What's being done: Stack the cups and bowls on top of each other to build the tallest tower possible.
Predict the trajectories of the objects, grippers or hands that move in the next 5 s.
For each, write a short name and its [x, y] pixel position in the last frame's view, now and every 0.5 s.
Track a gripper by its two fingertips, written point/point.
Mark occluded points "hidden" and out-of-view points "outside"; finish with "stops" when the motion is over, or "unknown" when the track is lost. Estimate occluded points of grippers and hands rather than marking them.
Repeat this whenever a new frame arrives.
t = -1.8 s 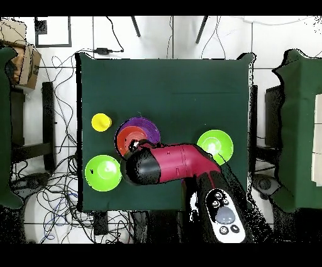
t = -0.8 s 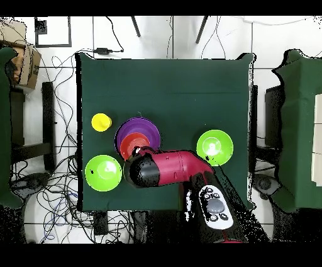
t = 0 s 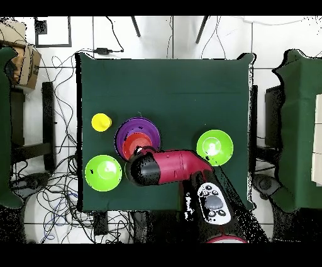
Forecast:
red bowl: [137, 148] [139, 147] [139, 146] [138, 144] [137, 139] [135, 133] [134, 130] [134, 132] [135, 136] [139, 140] [141, 142]
gripper: [152, 150]/[152, 150] [153, 150]/[153, 150] [154, 149]/[154, 149] [153, 148]/[153, 148] [153, 142]/[153, 142] [151, 134]/[151, 134] [150, 133]/[150, 133] [151, 134]/[151, 134] [151, 138]/[151, 138] [147, 142]/[155, 144] [147, 140]/[157, 143]

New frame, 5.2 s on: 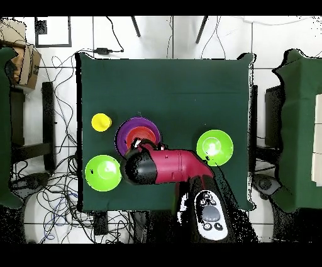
gripper: [147, 139]/[157, 142] [166, 132]/[176, 137] [198, 134]/[207, 140] [211, 143]/[219, 149] [196, 149]/[205, 153] [189, 150]/[197, 154] [184, 150]/[193, 153] [181, 149]/[189, 152] [182, 149]/[190, 152] [189, 149]/[197, 152] [188, 149]/[197, 152]

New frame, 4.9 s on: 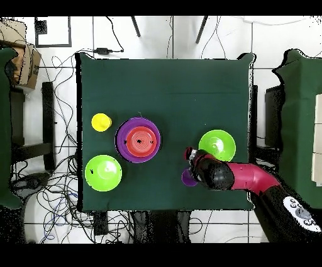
gripper: [189, 148]/[197, 152] [185, 150]/[193, 153] [186, 148]/[195, 151] [195, 141]/[203, 144] [199, 139]/[208, 142] [197, 140]/[206, 144] [191, 146]/[200, 149] [187, 150]/[195, 153] [189, 150]/[197, 153] [201, 143]/[209, 146] [202, 140]/[211, 143]

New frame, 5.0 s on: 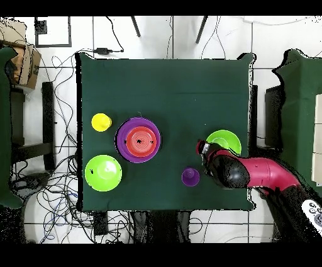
green bowl: [223, 148] [223, 148] [223, 149] [223, 149] [224, 149] [224, 149] [227, 146] [230, 141] [231, 136] [227, 132] [205, 125]
gripper: [202, 140]/[211, 143] [198, 142]/[206, 145] [197, 140]/[206, 143] [202, 139]/[210, 142] [206, 139]/[215, 141] [204, 141]/[212, 143] [207, 139]/[212, 141] [216, 133]/[216, 134] [218, 127]/[218, 127] [211, 122]/[211, 122] [188, 116]/[188, 116]

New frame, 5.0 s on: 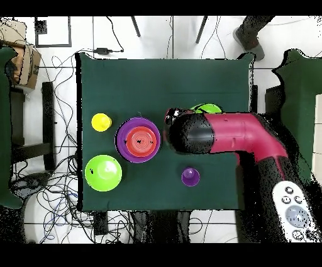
green bowl: [205, 125] [178, 126] [165, 130] [157, 135] [150, 139] [147, 143] [156, 142] [158, 143] [155, 144] [151, 142] [149, 142]
gripper: [189, 116]/[189, 116] [162, 115]/[162, 115] [147, 121]/[147, 121] [144, 124]/[144, 124] [137, 128]/[137, 128] [137, 131]/[137, 131] [143, 130]/[143, 130] [146, 130]/[146, 130] [141, 132]/[141, 132] [137, 129]/[137, 129] [140, 129]/[140, 129]

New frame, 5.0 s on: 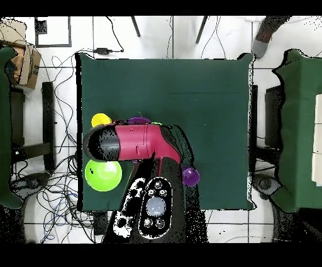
gripper: [140, 130]/[140, 130] [134, 128]/[142, 133] [126, 124]/[136, 129] [126, 119]/[136, 125] [151, 111]/[161, 119] [184, 123]/[192, 133] [166, 128]/[175, 137] [150, 122]/[160, 130] [140, 112]/[150, 120] [133, 103]/[143, 109] [131, 94]/[141, 99]

